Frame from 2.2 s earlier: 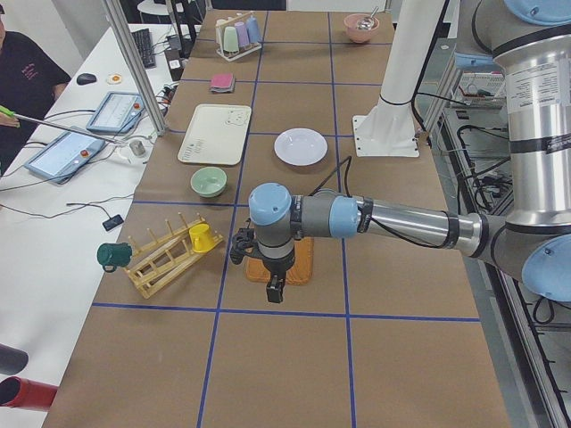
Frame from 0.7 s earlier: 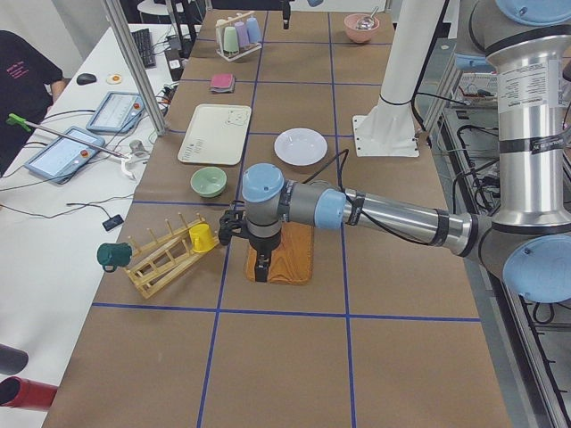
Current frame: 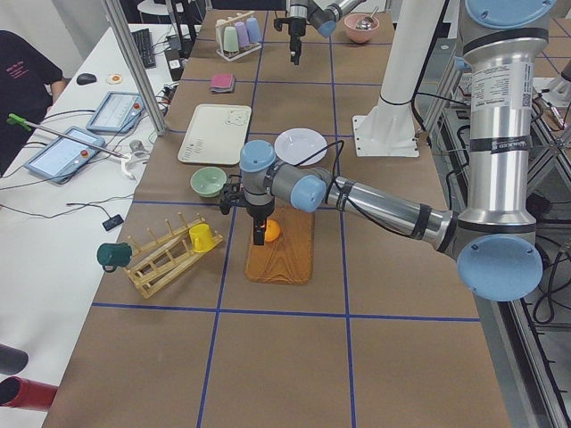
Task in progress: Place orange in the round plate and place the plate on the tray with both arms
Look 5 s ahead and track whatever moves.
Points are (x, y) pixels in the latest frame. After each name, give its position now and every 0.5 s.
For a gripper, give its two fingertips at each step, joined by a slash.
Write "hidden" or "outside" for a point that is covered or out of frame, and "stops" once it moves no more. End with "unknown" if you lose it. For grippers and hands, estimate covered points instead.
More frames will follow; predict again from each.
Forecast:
orange: (269, 230) (269, 230) (269, 230) (269, 230) (269, 215) (269, 197) (269, 179) (282, 159) (294, 144) stops
robot's left gripper: (261, 244)/(263, 219) (263, 231)/(266, 208) (262, 238)/(264, 216) (266, 240)/(267, 218) (265, 241)/(266, 221) (264, 230)/(264, 214) (266, 190)/(264, 175) (281, 159)/(278, 145) (294, 152)/(291, 140) stops
robot's right gripper: (293, 59)/(296, 62) (305, 80)/(308, 83) (309, 84)/(312, 88) (310, 86)/(314, 90) (311, 86)/(314, 90) (310, 91)/(313, 95) (300, 106)/(303, 109) (296, 115)/(299, 116) (295, 122)/(298, 122) (296, 126)/(299, 128) (298, 125)/(300, 128)

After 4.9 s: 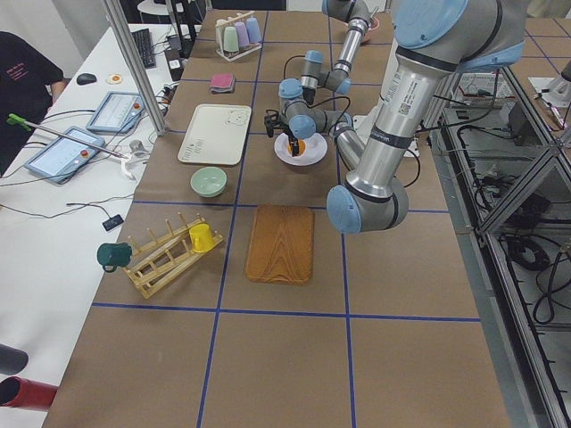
orange: (296, 147) (296, 149) (296, 150) (296, 152) (296, 153) (296, 154) (288, 151) (273, 144) (254, 139) (233, 136) (211, 134)
white round plate: (301, 146) (301, 146) (300, 147) (300, 148) (300, 148) (300, 149) (292, 146) (278, 140) (260, 135) (239, 133) (219, 131)
robot's left gripper: (295, 155)/(292, 142) (294, 157)/(292, 144) (296, 157)/(293, 144) (297, 156)/(294, 140) (295, 152)/(292, 134) (288, 147)/(285, 128) (284, 147)/(282, 128) (275, 148)/(275, 128) (264, 163)/(267, 143) (260, 171)/(264, 151) (260, 172)/(264, 152)
robot's right gripper: (297, 126)/(299, 129) (298, 125)/(300, 128) (298, 128)/(300, 131) (299, 130)/(300, 133) (299, 131)/(300, 132) (299, 129)/(299, 131) (298, 128)/(298, 128) (289, 123)/(289, 123) (255, 115)/(256, 116) (231, 112)/(231, 113) (229, 116)/(229, 116)

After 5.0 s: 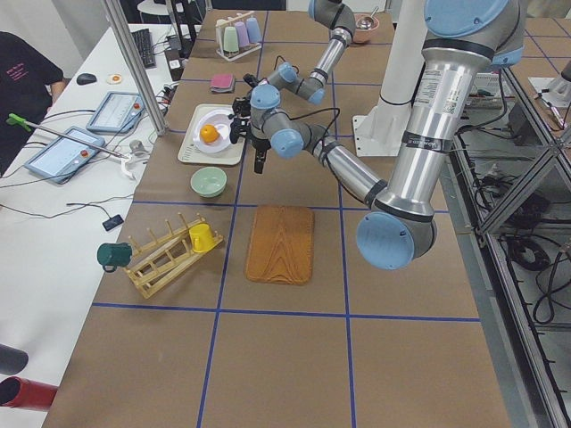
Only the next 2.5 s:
robot's left gripper: (260, 172)/(264, 152) (259, 172)/(264, 152) (259, 175)/(264, 155) (252, 208)/(263, 188) (245, 245)/(258, 223) (238, 276)/(252, 251)
robot's right gripper: (229, 116)/(229, 117) (230, 117)/(238, 117) (246, 106)/(251, 98) (246, 74)/(248, 66) (256, 29)/(254, 20) (263, 7)/outside

